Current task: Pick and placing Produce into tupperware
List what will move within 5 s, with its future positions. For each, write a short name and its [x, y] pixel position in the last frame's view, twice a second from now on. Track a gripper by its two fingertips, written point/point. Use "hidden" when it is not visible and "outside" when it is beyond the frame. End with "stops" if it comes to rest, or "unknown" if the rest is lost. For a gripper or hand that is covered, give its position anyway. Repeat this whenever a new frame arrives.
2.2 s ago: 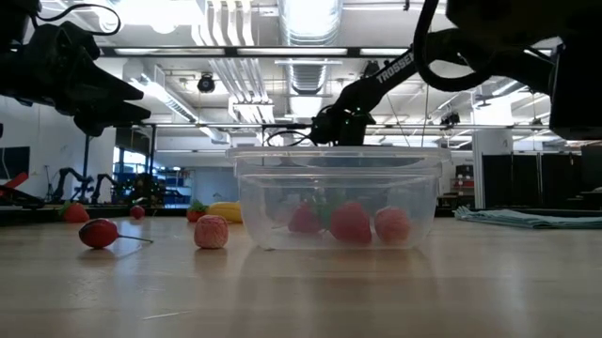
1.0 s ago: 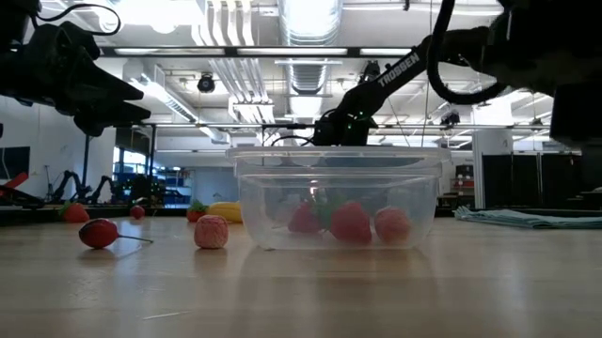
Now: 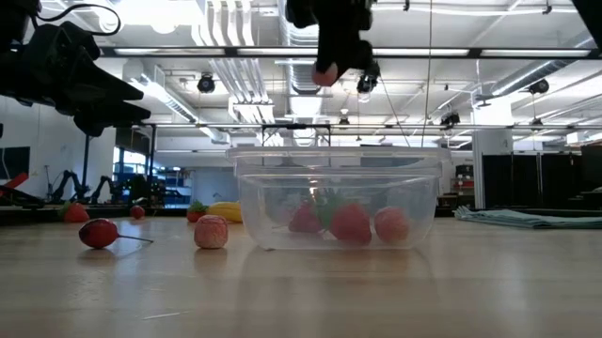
robot's right gripper: [324, 73]/[329, 84] [355, 158]/[364, 163] [318, 135]/[341, 144] [325, 180]/[337, 182] [305, 189]/[328, 192] [302, 209]/[324, 209] [318, 219]/[335, 218] [315, 220]/[328, 220] [321, 202]/[330, 203] [313, 74]/[322, 87] [333, 132]/[345, 147]

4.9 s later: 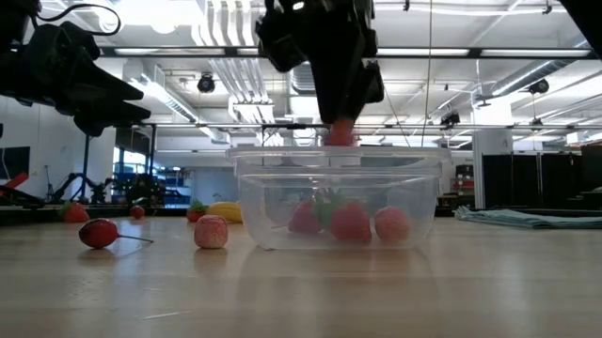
pink lychee: [340, 135] [357, 213] stops
light pink lychee: hidden hidden hidden hidden hidden hidden hidden hidden hidden [335, 88] [326, 206]
robot's right gripper: [334, 121]/[343, 134] [298, 133]/[323, 141] [317, 172]/[334, 176] [312, 196]/[331, 202] [312, 204]/[330, 207] [314, 204]/[332, 206] [313, 209]/[330, 212] [313, 212]/[323, 214] [307, 142]/[315, 146] [334, 83]/[339, 94] [328, 156]/[339, 169]

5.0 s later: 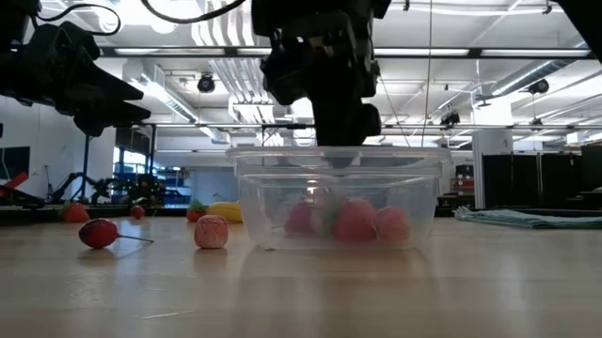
light pink lychee: [326, 206] [322, 216] stops
dark red cherry: hidden hidden hidden hidden hidden hidden hidden hidden [311, 194] [328, 129] [346, 135]
robot's right gripper: [331, 157]/[341, 170] [304, 148]/[310, 151] [319, 191]/[317, 189] [308, 206]/[306, 202] [306, 213]/[305, 209] [311, 214]/[311, 211] [311, 214]/[311, 211] [312, 213]/[312, 211] [311, 193]/[311, 193] [333, 115]/[333, 117] [352, 132]/[354, 137]

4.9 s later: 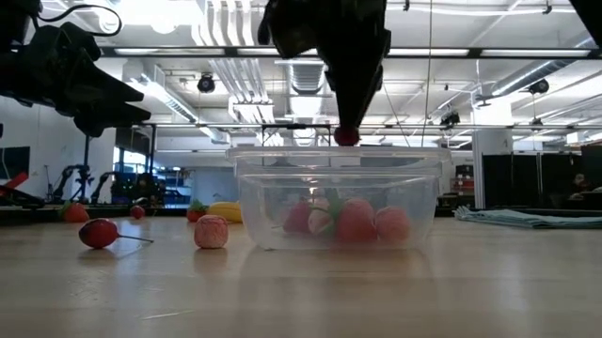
robot's right gripper: [351, 126]/[352, 130] [309, 96]/[308, 109] [280, 123]/[295, 128] [298, 161]/[314, 167] [285, 185]/[305, 190] [287, 205]/[309, 207] [285, 207]/[306, 209] [290, 212]/[306, 214] stops

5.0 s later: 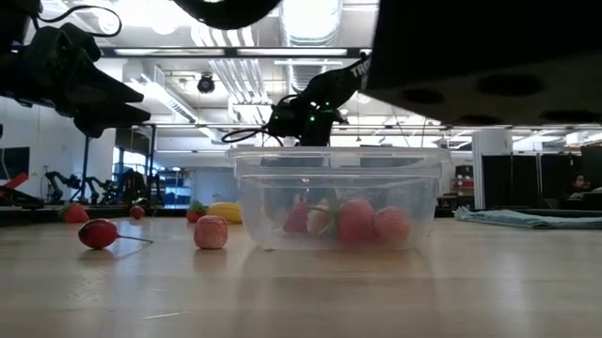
strawberry with pale leaves: hidden hidden hidden [305, 189] [324, 164] [316, 139] [288, 195] [276, 218] stops
robot's left gripper: [149, 121]/[144, 107] [149, 121]/[144, 107] [149, 121]/[144, 107] [149, 121]/[144, 107] [149, 121]/[144, 107] [149, 121]/[144, 107] [149, 121]/[144, 107] [150, 119]/[146, 106] [152, 111]/[151, 91] [153, 112]/[151, 91] [168, 78]/[164, 60]
robot's right gripper: [287, 211]/[305, 214] [292, 211]/[305, 213] [295, 210]/[306, 212] [297, 179]/[307, 182] [319, 158]/[328, 163] [326, 113]/[333, 126] [308, 148]/[330, 162] [290, 27]/[311, 43] outside outside outside/[433, 4]

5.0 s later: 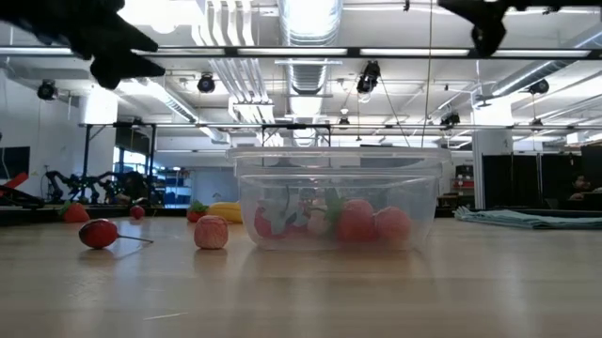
strawberry with green leaves: [74, 212] [74, 212] [74, 212] [74, 212] [74, 212] [74, 212] [68, 213] [60, 213] stops
robot's left gripper: [168, 78]/[164, 60] [159, 75]/[156, 66] [65, 117]/[71, 122] [58, 147]/[51, 157] [109, 163]/[91, 171] [101, 183]/[82, 192] [78, 201]/[59, 211] [84, 205]/[68, 216] [77, 210]/[63, 218] [70, 212]/[61, 218] [67, 210]/[57, 216]
robot's right gripper: outside/[433, 4] [490, 6]/[474, 39] [473, 57]/[466, 84] [472, 66]/[466, 91] stops

